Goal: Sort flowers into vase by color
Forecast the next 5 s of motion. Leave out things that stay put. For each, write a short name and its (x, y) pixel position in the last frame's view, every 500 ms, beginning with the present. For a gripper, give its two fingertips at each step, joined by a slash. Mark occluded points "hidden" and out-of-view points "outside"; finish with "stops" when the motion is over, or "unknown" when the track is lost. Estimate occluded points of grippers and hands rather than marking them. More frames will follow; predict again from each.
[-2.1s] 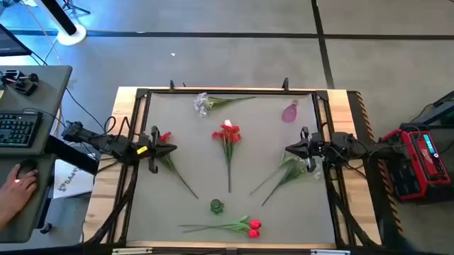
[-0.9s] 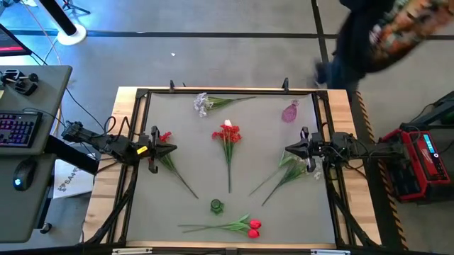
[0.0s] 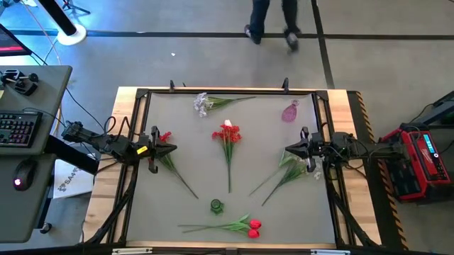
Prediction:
robot's left gripper: (177, 148)/(177, 148) (177, 148)/(177, 148) (177, 148)/(177, 148) (175, 140)/(175, 140) (170, 132)/(170, 132) (178, 137)/(178, 139) (186, 143)/(187, 144) (189, 148)/(190, 148) (198, 150)/(202, 152) (208, 127)/(212, 130) (217, 106)/(220, 111)
robot's right gripper: (285, 149)/(285, 149) (285, 149)/(285, 149) (285, 148)/(285, 148) (293, 126)/(293, 126) (298, 116)/(298, 116) (285, 125)/(285, 125) (271, 124)/(271, 124) (262, 135)/(263, 135) (261, 138)/(264, 140) (261, 142)/(264, 144) (260, 146)/(264, 147)

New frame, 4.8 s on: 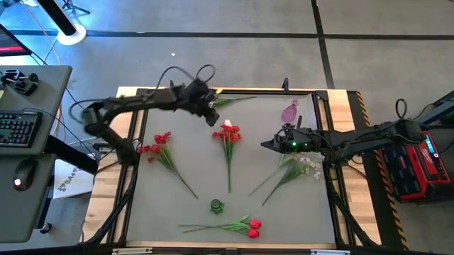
white flower bunch: (216, 103) (216, 103) (216, 103) (211, 102) (218, 104) (224, 107) (226, 121) (228, 124) (231, 124) (234, 115) (237, 101)
robot's left gripper: (214, 112)/(218, 116) (215, 99)/(217, 104) (210, 99)/(211, 105) (207, 98)/(207, 99) (213, 92)/(213, 92) (216, 98)/(216, 98) (220, 113)/(220, 113) (224, 117)/(224, 117) (224, 119)/(224, 119) (229, 114)/(228, 117) (217, 104)/(218, 113)
robot's right gripper: (260, 145)/(264, 146) (261, 147)/(264, 148) (261, 145)/(265, 146) (261, 143)/(265, 144) (259, 139)/(261, 141) (263, 143)/(263, 143) (255, 140)/(255, 139) (233, 153)/(234, 150) (231, 155)/(231, 154) (229, 145)/(230, 145) (232, 126)/(232, 126)

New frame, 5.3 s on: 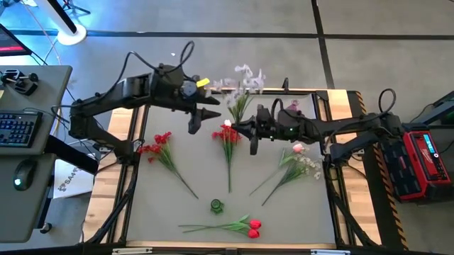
white flower bunch: (240, 96) (243, 98) (243, 96) (238, 94) (228, 103) (225, 121) (210, 144) (185, 166) (181, 178) (188, 185) (201, 188)
robot's left gripper: (219, 104)/(220, 114) (239, 111)/(238, 127) (243, 107)/(243, 114) (236, 102)/(236, 102) (230, 114)/(230, 114) (232, 127)/(232, 127) (219, 153)/(219, 153) (193, 181)/(193, 182) (193, 192)/(193, 192) (197, 194)/(197, 194) (209, 197)/(209, 197)
robot's right gripper: (231, 126)/(231, 126) (231, 125)/(231, 125) (231, 125)/(231, 124) (246, 123)/(249, 112) (266, 123)/(268, 111) (267, 122)/(268, 113) (266, 123)/(268, 114) stops

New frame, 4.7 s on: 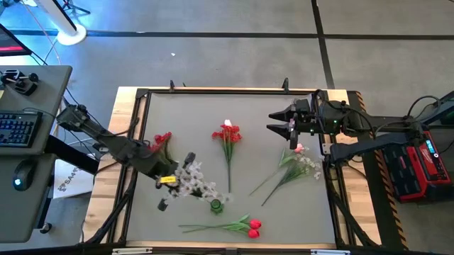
white flower bunch: (195, 186) (204, 188) (211, 196) (209, 194) (208, 193) (206, 194) (203, 195) (205, 198) (210, 203) stops
robot's left gripper: (204, 195)/(203, 196) (210, 196)/(210, 196) (214, 201)/(214, 201) (213, 198)/(213, 198) (214, 197)/(212, 199) (214, 197)/(207, 209) (211, 192)/(203, 206) (208, 195)/(199, 209) (212, 193)/(203, 210) (206, 175)/(201, 192) (206, 163)/(204, 180)

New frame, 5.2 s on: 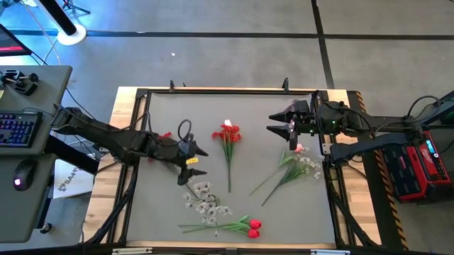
robot's left gripper: (208, 155)/(207, 172) (225, 131)/(226, 147) (236, 111)/(238, 129) (246, 110)/(248, 127) (245, 108)/(248, 124) (237, 116)/(239, 131) (239, 120)/(241, 136) (237, 122)/(239, 137) stops
robot's right gripper: (266, 127)/(268, 118) (267, 127)/(269, 118) (267, 127)/(269, 118) (266, 124)/(269, 115) (274, 127)/(280, 127) (269, 157)/(277, 160) (279, 176)/(288, 179) (286, 172)/(294, 175) (283, 176)/(291, 180) (284, 178)/(291, 180) (289, 181)/(290, 181)

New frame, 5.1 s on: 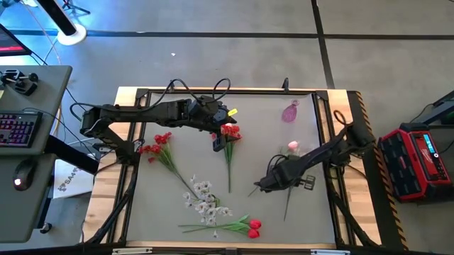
white flower bunch: (292, 176) (287, 145) (268, 118) (236, 105) (233, 97) (229, 90) (224, 93) (236, 89) (248, 84) (244, 78) (245, 76)
robot's left gripper: (236, 123)/(237, 138) (243, 117)/(246, 132) (245, 121)/(247, 136) (254, 120)/(252, 137) (254, 121)/(252, 135) (246, 115)/(246, 124) (245, 117)/(245, 125) (243, 120)/(243, 120) (243, 115)/(243, 115) (243, 109)/(243, 109) (239, 106)/(239, 106)
robot's right gripper: (293, 179)/(294, 180) (286, 153)/(286, 153) (269, 134)/(269, 134) (244, 123)/(244, 123) (241, 117)/(241, 117) (239, 110)/(239, 110) (232, 114)/(232, 114) (241, 113)/(241, 113) (259, 109)/(260, 105) (267, 133)/(266, 125) (268, 128)/(268, 123)

